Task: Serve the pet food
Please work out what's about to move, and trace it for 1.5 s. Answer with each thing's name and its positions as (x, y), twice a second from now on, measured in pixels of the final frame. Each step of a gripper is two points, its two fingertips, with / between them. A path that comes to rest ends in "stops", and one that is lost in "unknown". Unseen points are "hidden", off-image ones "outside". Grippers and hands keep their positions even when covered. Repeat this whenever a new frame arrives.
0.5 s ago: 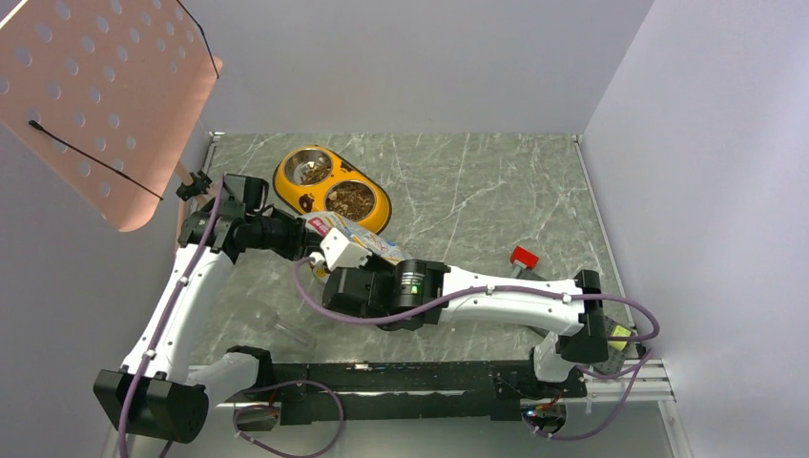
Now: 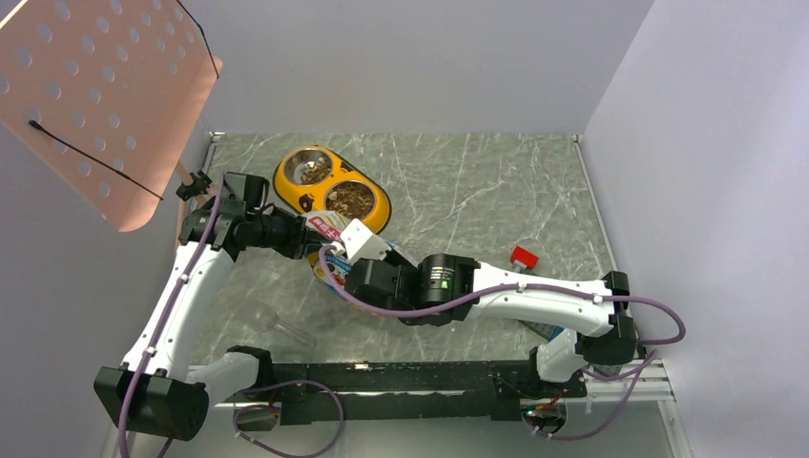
robot's left gripper: (335, 241)/(335, 241) (335, 241)/(335, 241) (323, 248)/(330, 219) (312, 230)/(318, 200)
robot's right gripper: (394, 270)/(395, 269) (402, 276)/(410, 268) (388, 282)/(412, 255) (405, 191)/(460, 175)

